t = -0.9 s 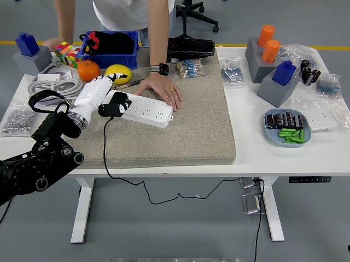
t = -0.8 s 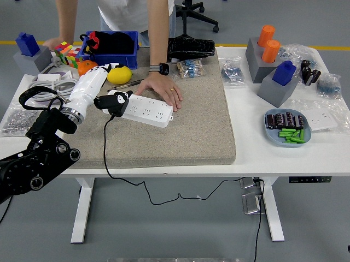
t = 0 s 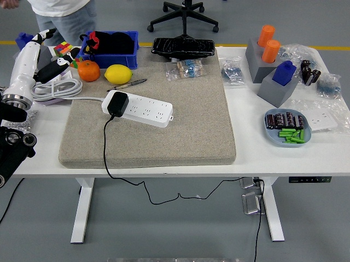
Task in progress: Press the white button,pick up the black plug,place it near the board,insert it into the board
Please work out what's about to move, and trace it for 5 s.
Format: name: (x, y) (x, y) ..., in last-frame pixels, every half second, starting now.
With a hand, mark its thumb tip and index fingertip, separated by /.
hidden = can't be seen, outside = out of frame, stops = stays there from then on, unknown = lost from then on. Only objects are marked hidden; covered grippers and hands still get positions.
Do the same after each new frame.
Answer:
white and black robot hand: (78, 49)/(55, 30) (45, 43)/(25, 29) (31, 41)/(11, 29) (33, 42)/(13, 31) (32, 39)/(13, 29) (28, 39)/(9, 29) (28, 40)/(10, 30) (29, 43)/(11, 33) (30, 44)/(13, 34) (31, 42)/(15, 33) (32, 41)/(16, 32)

